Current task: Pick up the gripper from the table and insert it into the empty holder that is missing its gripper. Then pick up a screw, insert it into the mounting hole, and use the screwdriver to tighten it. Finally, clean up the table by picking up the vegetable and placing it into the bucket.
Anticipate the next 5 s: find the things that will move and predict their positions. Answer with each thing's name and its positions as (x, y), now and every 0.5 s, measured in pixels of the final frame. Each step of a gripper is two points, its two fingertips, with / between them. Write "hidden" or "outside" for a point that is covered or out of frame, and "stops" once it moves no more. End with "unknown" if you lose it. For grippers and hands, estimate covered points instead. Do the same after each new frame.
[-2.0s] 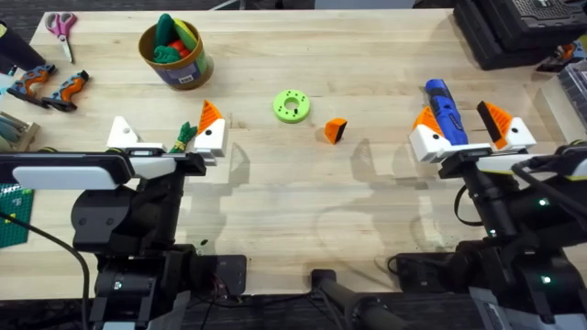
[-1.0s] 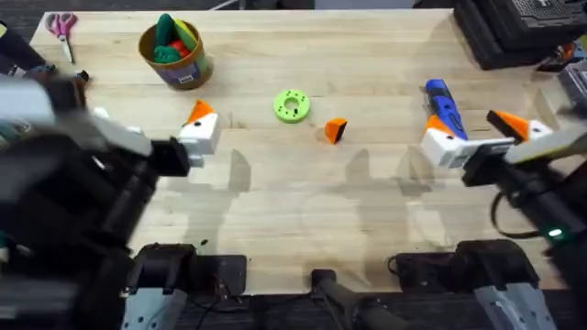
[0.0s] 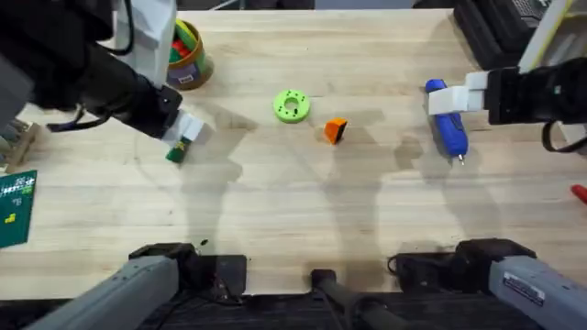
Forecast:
left gripper: (160, 112)/(204, 140) (161, 128)/(199, 160) (165, 130)/(204, 161) (166, 130)/(205, 162) (170, 132)/(203, 159) (179, 138)/(196, 152) (167, 130)/(207, 162) (172, 93)/(227, 117) (183, 88)/(244, 130) (194, 84)/(261, 144) (204, 85)/(275, 156)

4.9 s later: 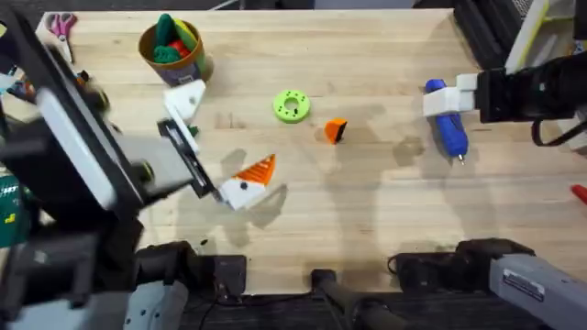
left gripper: (203, 81)/(275, 154) (210, 102)/(276, 165) (192, 100)/(273, 153) (165, 93)/(260, 122) (187, 116)/(262, 132) (215, 120)/(286, 163) (224, 123)/(291, 175) (226, 124)/(293, 178) (228, 125)/(293, 180) stops
right gripper: (428, 110)/(485, 105) (428, 110)/(485, 105) (428, 110)/(485, 105) (428, 110)/(485, 105) (428, 110)/(485, 105) (428, 110)/(485, 105) (428, 110)/(485, 105) (412, 113)/(466, 109) (370, 121)/(418, 118) (328, 129)/(369, 127) (317, 137)/(356, 129)

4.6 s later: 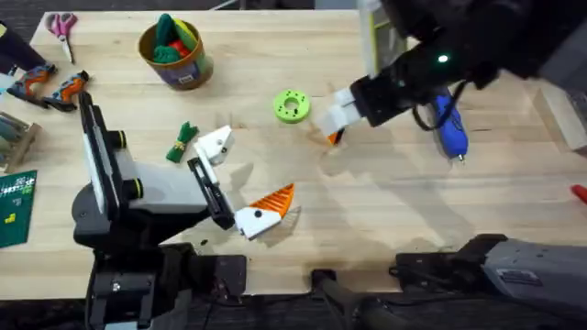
orange gripper finger with black pad: (336, 130) (336, 130) (336, 130) (332, 125) (327, 118) (320, 120) (305, 130) (284, 133) (271, 136) (267, 138) (261, 140)
right gripper: (320, 131)/(360, 128) (316, 138)/(355, 130) (313, 145)/(350, 131) (315, 136)/(342, 127) (318, 123)/(334, 121) (316, 120)/(325, 124) (302, 128)/(310, 133) (283, 130)/(289, 136) (272, 131)/(278, 138) (269, 132)/(275, 140) (263, 133)/(269, 141)

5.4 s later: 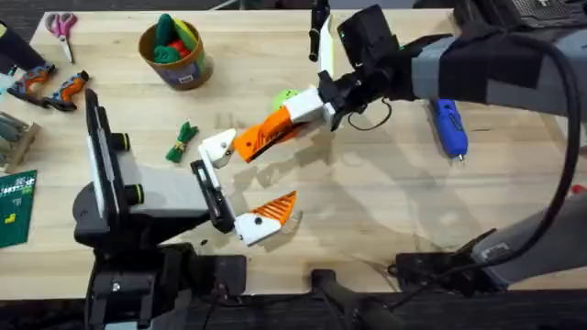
orange gripper finger with black pad: (256, 142) (249, 146) (247, 145) (231, 141) (230, 141) (227, 140) (221, 137) stops
left gripper: (235, 130)/(296, 191) (234, 129)/(295, 190) (232, 128)/(294, 188) (223, 123)/(289, 176) (223, 124)/(289, 175) (221, 124)/(288, 173) (215, 122)/(284, 166) (212, 121)/(282, 162) (212, 121)/(282, 162) (240, 123)/(282, 163) (251, 127)/(286, 168)
right gripper: (258, 134)/(264, 143) (249, 138)/(256, 147) (248, 137)/(254, 146) (228, 135)/(236, 144) (226, 134)/(233, 143) (222, 131)/(230, 141) (217, 129)/(225, 139) (214, 128)/(222, 139) (213, 127)/(222, 138) (211, 125)/(229, 142) (227, 112)/(247, 133)

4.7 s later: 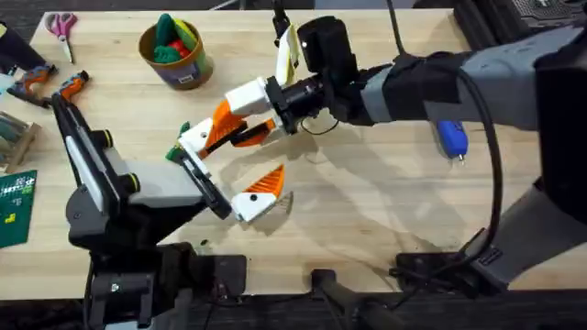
orange gripper finger with black pad: (219, 137) (226, 139) (233, 141) stops
left gripper: (247, 124)/(283, 164) (254, 128)/(288, 171) (261, 133)/(292, 178) stops
right gripper: (211, 124)/(233, 145) (238, 104)/(257, 125) (265, 84)/(280, 105) (276, 93)/(295, 105) (278, 120)/(301, 119) (281, 124)/(302, 118) (283, 121)/(302, 114) (285, 119)/(302, 109) (287, 117)/(301, 108) stops

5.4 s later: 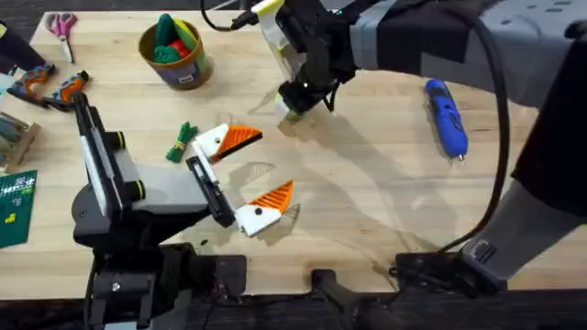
small black screw: hidden hidden hidden hidden hidden hidden hidden (293, 85) (262, 76) (220, 98) (217, 139)
right gripper: (291, 114)/(299, 108) (288, 110)/(299, 105) (290, 111)/(301, 105) (293, 110)/(301, 106) (296, 110)/(301, 107) (295, 103)/(300, 100) (293, 93)/(298, 91) (291, 84)/(297, 82) (258, 74)/(265, 72) (216, 96)/(223, 93) (212, 134)/(218, 131)

